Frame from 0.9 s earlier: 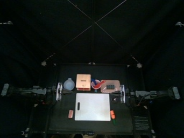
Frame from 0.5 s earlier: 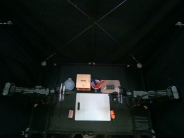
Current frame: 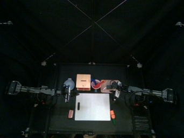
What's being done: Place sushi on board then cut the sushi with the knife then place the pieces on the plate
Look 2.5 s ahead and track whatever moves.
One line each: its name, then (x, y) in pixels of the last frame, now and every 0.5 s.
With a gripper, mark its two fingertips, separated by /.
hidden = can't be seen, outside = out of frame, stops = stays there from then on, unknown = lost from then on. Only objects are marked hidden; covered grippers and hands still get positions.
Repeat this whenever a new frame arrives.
right gripper: (110, 90)/(109, 92) (109, 87)/(109, 91) (109, 85)/(110, 90) (110, 85)/(110, 89) (110, 86)/(110, 89) (109, 87)/(108, 90)

